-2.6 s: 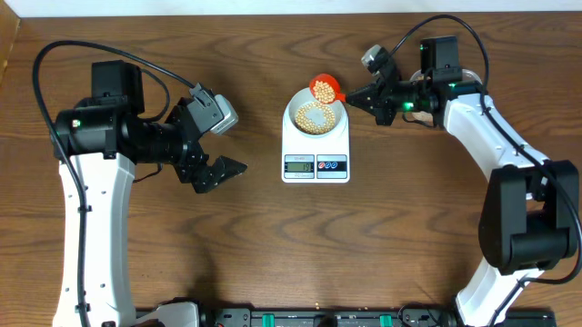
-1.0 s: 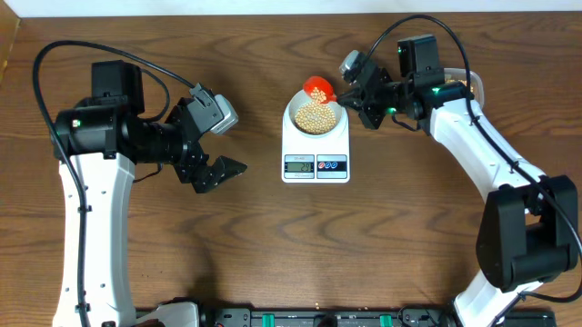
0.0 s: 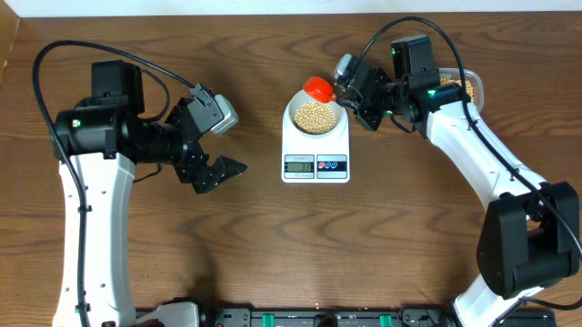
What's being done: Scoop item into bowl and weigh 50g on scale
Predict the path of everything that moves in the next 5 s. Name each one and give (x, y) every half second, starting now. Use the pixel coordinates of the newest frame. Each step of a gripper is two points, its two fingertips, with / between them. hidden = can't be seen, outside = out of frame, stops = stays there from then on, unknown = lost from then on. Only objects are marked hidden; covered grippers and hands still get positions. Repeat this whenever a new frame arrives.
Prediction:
red measuring scoop: (332, 96) (332, 94) (340, 87) (387, 62) (443, 70) hidden hidden hidden hidden (442, 94) (452, 102)
robot's right gripper: (339, 99)/(339, 99) (339, 97)/(339, 97) (338, 97)/(338, 97) (401, 60)/(401, 60) (458, 79)/(458, 79) (457, 99)/(457, 99) (461, 96)/(461, 96) (454, 104)/(454, 104) (437, 111)/(437, 111) (437, 110)/(437, 110) (448, 107)/(448, 107)

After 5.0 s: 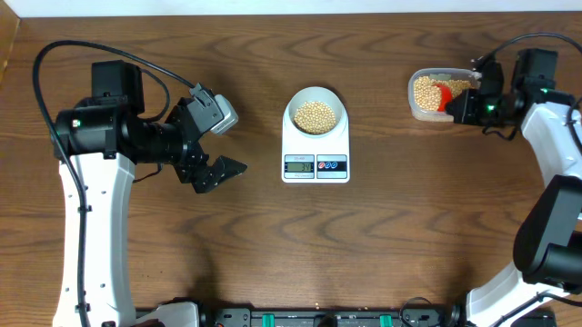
red measuring scoop: (452, 102) (461, 98) (471, 94) (444, 84) (406, 75) (362, 84) (348, 91) (339, 95) stops
robot's right gripper: (448, 107)/(448, 107) (467, 104)/(467, 104) (478, 100)/(478, 100) (468, 91)/(468, 91) (408, 80)/(408, 80) (372, 86)/(372, 86) (356, 95)/(356, 95) (345, 99)/(345, 99) stops

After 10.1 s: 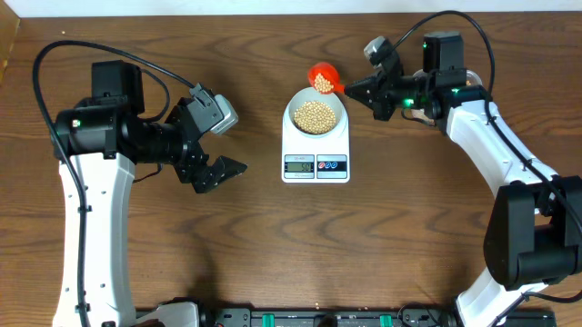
red measuring scoop: (337, 86) (376, 66) (426, 64) (470, 85) (467, 92) (470, 82) (509, 60) (522, 81) (479, 154) (451, 181) (451, 187)
robot's right gripper: (346, 88)/(346, 88) (386, 70)/(386, 70) (436, 70)/(436, 70) (474, 90)/(474, 90) (467, 95)/(467, 95) (465, 92)/(465, 92) (495, 65)/(495, 65) (540, 110)/(540, 110) (465, 161)/(465, 161) (443, 184)/(445, 187) (443, 180)/(464, 208)

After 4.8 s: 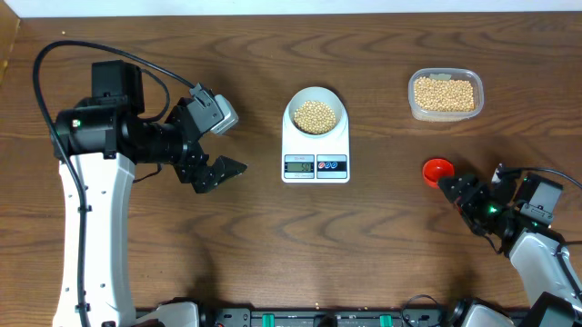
red measuring scoop: (450, 185) (453, 190) (456, 196) stops
robot's right gripper: (441, 180)/(455, 200) (452, 180)/(475, 211) (501, 168)/(529, 205) outside (521, 72)/(573, 59) (499, 81)/(537, 69) (471, 112)/(493, 123) (467, 134)/(489, 157) (461, 154)/(503, 156) (425, 180)/(471, 169) (432, 180)/(482, 172)

